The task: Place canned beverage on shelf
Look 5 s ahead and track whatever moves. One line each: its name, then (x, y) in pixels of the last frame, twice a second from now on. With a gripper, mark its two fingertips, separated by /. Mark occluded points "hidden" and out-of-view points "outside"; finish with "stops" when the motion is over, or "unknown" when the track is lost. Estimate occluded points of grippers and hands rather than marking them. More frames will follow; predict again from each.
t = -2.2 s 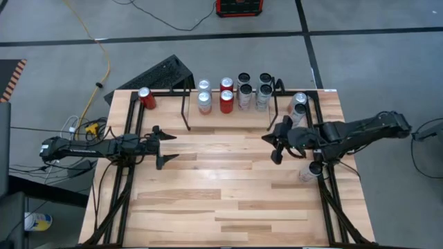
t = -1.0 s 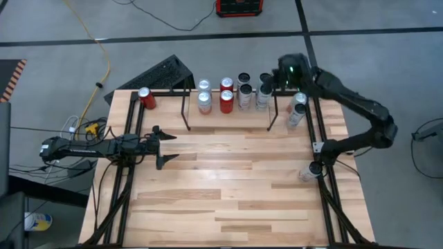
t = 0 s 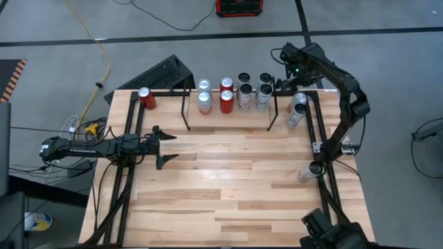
tall white and blue can: (296, 116) (296, 116) (296, 116) (296, 116) (296, 116) (296, 116) (295, 117) (287, 125) (278, 136) (274, 142) (275, 143)
robot's right gripper: (298, 91)/(308, 87) (291, 96)/(304, 91) (291, 98)/(304, 94) (296, 89)/(310, 87) (295, 88)/(309, 91) (295, 94)/(308, 98) (292, 98)/(304, 102) (288, 96)/(300, 101) (288, 101)/(300, 104) (285, 98)/(297, 102) (287, 85)/(299, 90)

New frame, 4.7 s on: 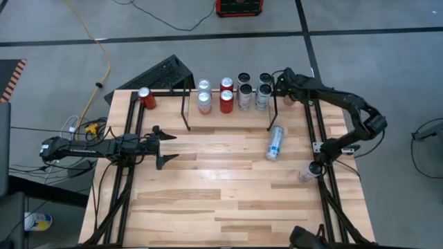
silver and orange can: (292, 97) (292, 97) (292, 97) (293, 99) (296, 107) (297, 121) (289, 132) (266, 136) (238, 123) (218, 117) (213, 116)
tall white and blue can: (275, 142) (275, 143) (275, 143) (276, 143) (276, 143) (276, 143) (272, 142) (262, 140) stops
robot's right gripper: (286, 93)/(299, 98) (290, 84)/(302, 89) (290, 87)/(302, 92) (291, 89)/(301, 93) (292, 99)/(304, 101) (293, 111)/(305, 112) (285, 125)/(297, 123) (264, 130)/(275, 126) (229, 117)/(240, 109) (205, 112)/(215, 105) (206, 110)/(215, 104)

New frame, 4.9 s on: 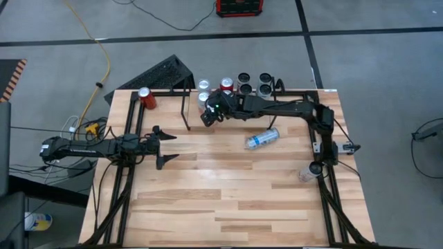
robot's right gripper: (206, 110)/(215, 103) (206, 111)/(215, 104) (206, 111)/(215, 104) (205, 111)/(216, 102) (208, 114)/(219, 103) (226, 123)/(230, 120) (222, 121)/(222, 121) (219, 122)/(219, 121) (217, 120)/(217, 120) (218, 120)/(218, 120) (218, 115)/(218, 115)

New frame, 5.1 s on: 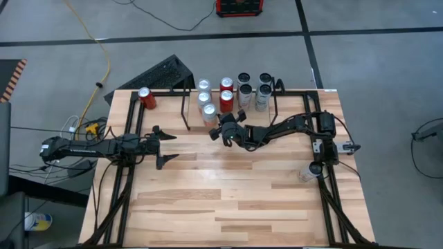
robot's right gripper: (218, 115)/(218, 114) (215, 117)/(215, 117) (214, 116)/(215, 116) (214, 115)/(214, 115) (213, 115)/(213, 115) (215, 116)/(215, 116) (238, 136)/(239, 136) (249, 156)/(249, 155) (243, 165)/(243, 164) (245, 171)/(246, 170) (247, 171)/(247, 171)

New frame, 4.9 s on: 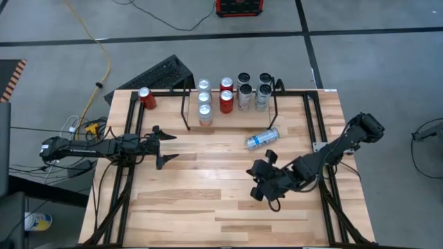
robot's right gripper: (247, 172)/(247, 172) (246, 168)/(246, 168) (242, 163)/(242, 162) (241, 161)/(241, 161) (241, 163)/(241, 163) (255, 170)/(255, 168) (292, 162)/(293, 161) (301, 163)/(302, 163) (285, 150)/(287, 149) (249, 147)/(251, 141) (237, 150)/(238, 144)

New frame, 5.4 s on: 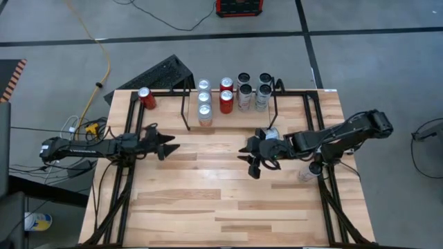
robot's left gripper: (176, 137)/(180, 147) (170, 124)/(175, 133) (145, 88)/(162, 96) (141, 80)/(157, 85) (134, 81)/(148, 89) (142, 85)/(154, 93) (143, 86)/(154, 95) (141, 90)/(150, 100) (142, 90)/(150, 101) (142, 90)/(150, 102) (139, 91)/(146, 103)
robot's right gripper: (237, 157)/(239, 151) (239, 157)/(240, 151) (239, 158)/(240, 152) (241, 167)/(241, 160) (242, 172)/(243, 166) (243, 164)/(244, 158) (243, 164)/(244, 158) (245, 164)/(245, 158) stops

